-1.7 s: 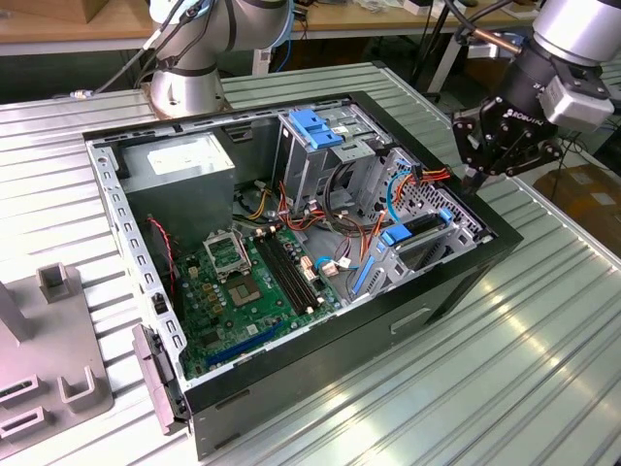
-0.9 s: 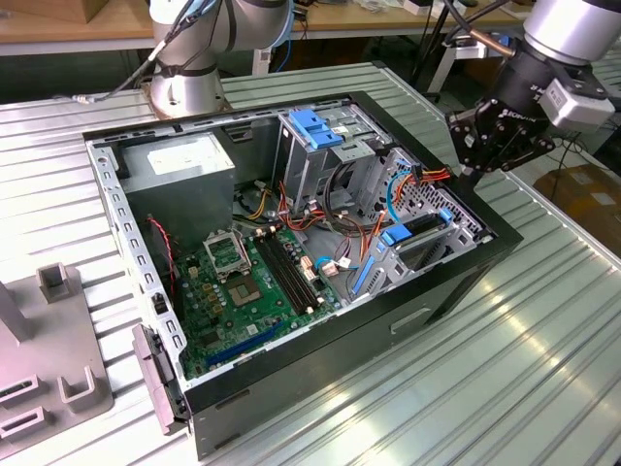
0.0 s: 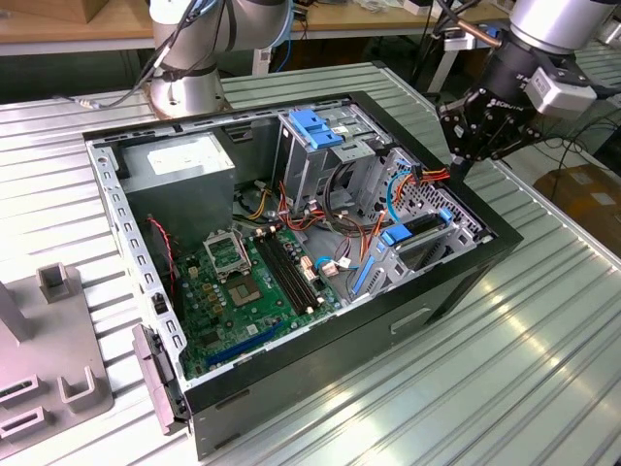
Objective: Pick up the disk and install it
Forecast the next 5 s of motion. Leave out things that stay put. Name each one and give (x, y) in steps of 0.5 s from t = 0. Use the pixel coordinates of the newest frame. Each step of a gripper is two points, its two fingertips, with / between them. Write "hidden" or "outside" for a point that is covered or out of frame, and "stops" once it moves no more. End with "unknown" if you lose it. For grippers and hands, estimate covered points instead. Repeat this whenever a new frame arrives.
gripper: (456, 174)/(456, 174) (453, 171)/(453, 171) (452, 169)/(452, 169) (452, 168)/(452, 168) (451, 168)/(452, 169) (447, 168)/(456, 169) stops

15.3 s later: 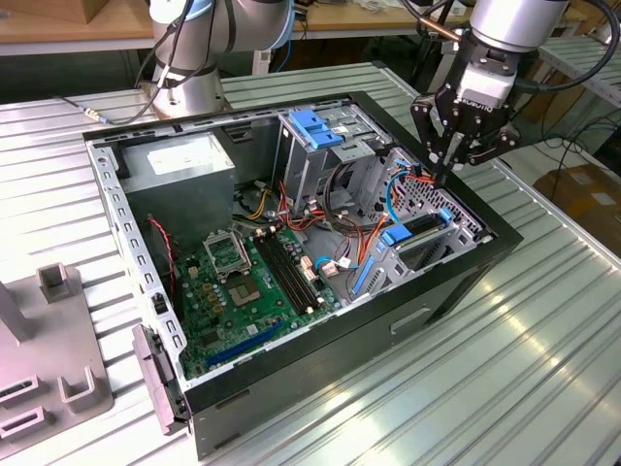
gripper: (437, 175)/(442, 176) (437, 175)/(442, 177) (436, 176)/(441, 178) (436, 177)/(441, 179) (436, 178)/(440, 180) (434, 179)/(438, 182) (429, 182)/(434, 184) (428, 183)/(433, 185) (428, 183)/(432, 186) (424, 185)/(428, 188) (423, 186)/(427, 189)

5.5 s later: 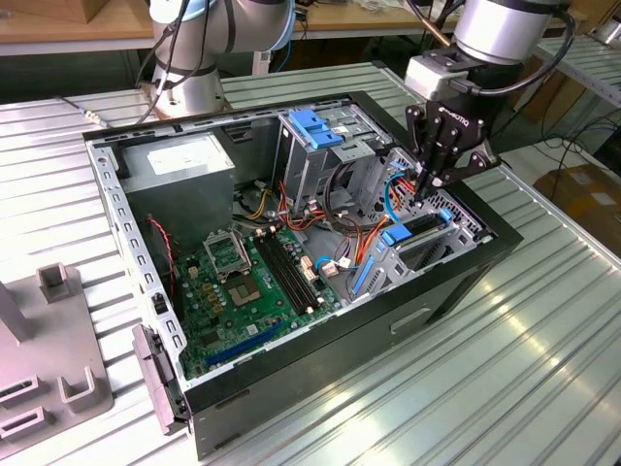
multicolored SATA power cable: (407, 183) (408, 187) (410, 189) (411, 190) (411, 191) (412, 192) stops
gripper: (424, 189)/(428, 192) (427, 194)/(430, 197) (429, 195)/(432, 198) (431, 199)/(434, 202) (431, 199)/(435, 203) (434, 202)/(437, 205) (433, 204)/(437, 207) stops

